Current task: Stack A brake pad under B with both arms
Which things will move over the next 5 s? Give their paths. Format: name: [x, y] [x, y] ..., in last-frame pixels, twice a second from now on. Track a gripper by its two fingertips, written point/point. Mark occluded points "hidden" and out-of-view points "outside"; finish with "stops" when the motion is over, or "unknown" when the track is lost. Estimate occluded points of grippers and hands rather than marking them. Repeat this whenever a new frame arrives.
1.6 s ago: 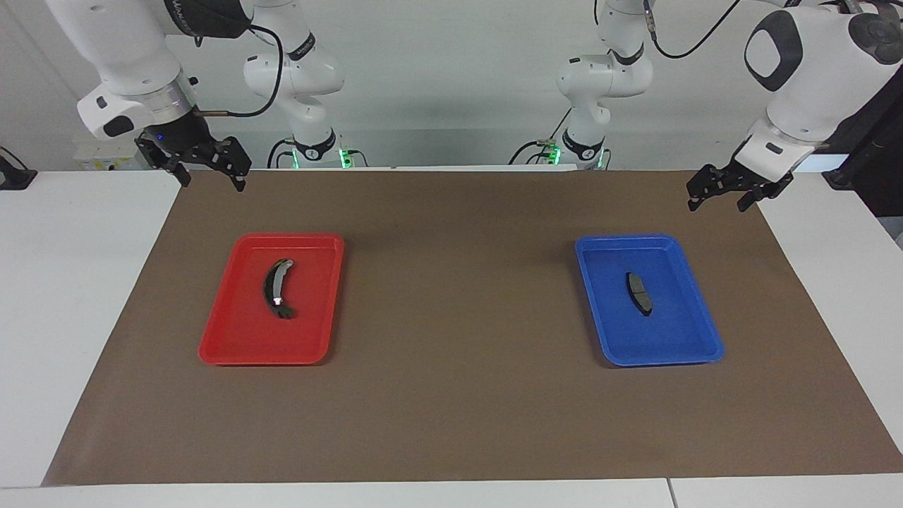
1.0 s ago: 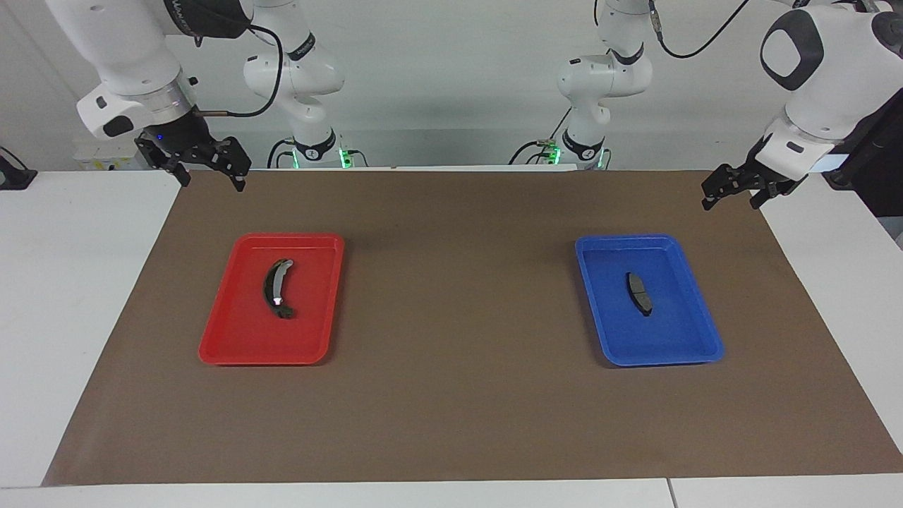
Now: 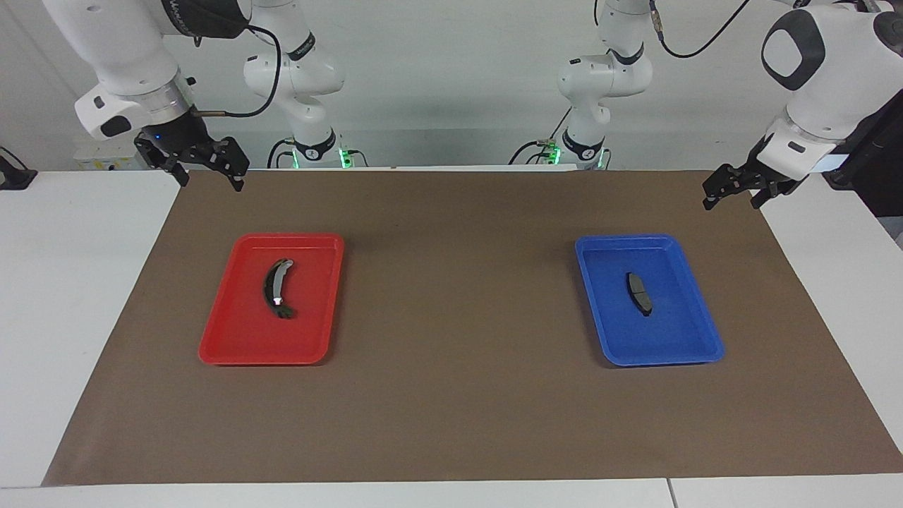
curved brake shoe with grey rib: [279, 288] [279, 288] [279, 288] [279, 288] [279, 288] [279, 288] [279, 288] [279, 288] [278, 288] [266, 276] [264, 263]
small dark brake pad: [639, 292] [639, 292] [639, 292] [639, 292] [639, 292] [639, 292] [641, 291] [602, 289] [528, 289] [485, 303] [485, 305]
robot's left gripper: [712, 204]/[757, 202] [712, 210]/[757, 208] [697, 247]/[741, 244] [654, 281]/[695, 281] [636, 293]/[673, 292] [630, 297]/[654, 294] [635, 297]/[650, 295] [613, 285]/[629, 284] [521, 293]/[537, 291] [477, 307]/[492, 306] [468, 307]/[505, 305]
robot's right gripper: [185, 182]/[236, 187] [185, 181]/[236, 186] [185, 182]/[236, 187] [213, 222]/[259, 225] [247, 277]/[288, 275] [248, 289]/[286, 286] [253, 290]/[286, 287] [256, 288]/[288, 286] [264, 289]/[282, 288] [252, 276]/[271, 274] [251, 258]/[271, 257]

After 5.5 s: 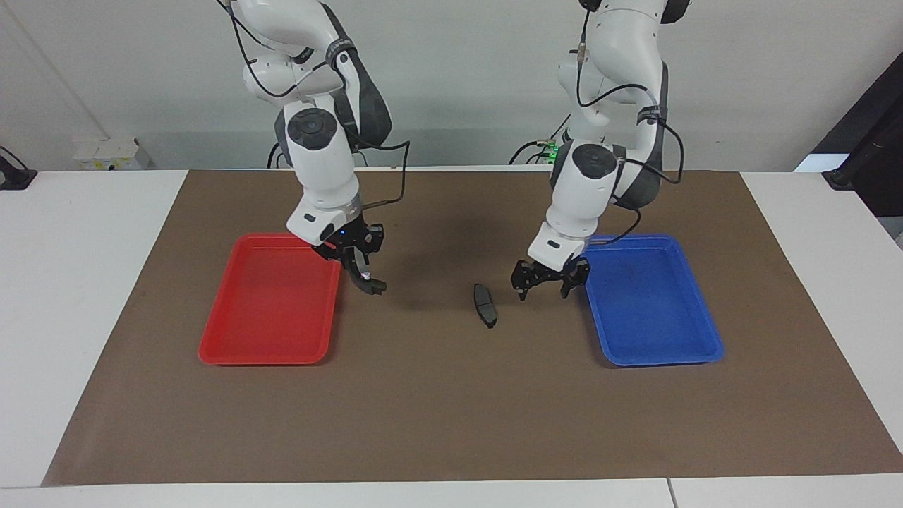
curved brake shoe with grey rib: [363, 267] [426, 284] [475, 296] [486, 299] [487, 303] stops
robot's left gripper: [525, 299]/[563, 296] [630, 272]/[670, 270] [686, 222]/[728, 221] [700, 205]/[747, 204] stops
robot's right gripper: [345, 266]/[364, 262] [420, 287]/[439, 284] [453, 296]/[471, 294] [469, 303]/[486, 300] [471, 307]/[488, 304] [468, 310]/[486, 307] [467, 309]/[484, 306] [464, 310]/[489, 305] [452, 311]/[490, 305] [351, 298]/[397, 302] [242, 269]/[291, 278]

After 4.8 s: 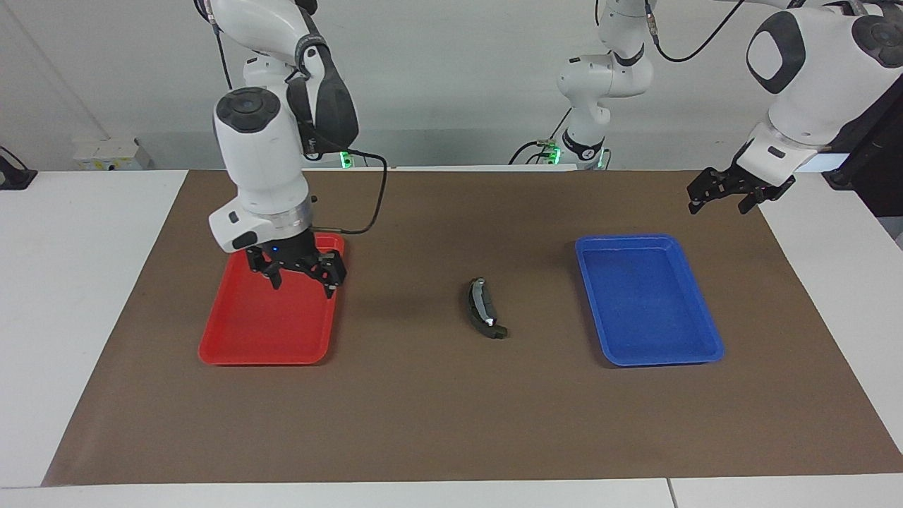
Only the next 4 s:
robot's right gripper: [280, 286]/[328, 295] [187, 223]/[239, 232] [175, 179]/[225, 190] [173, 182]/[222, 192] [180, 181]/[229, 189] stops

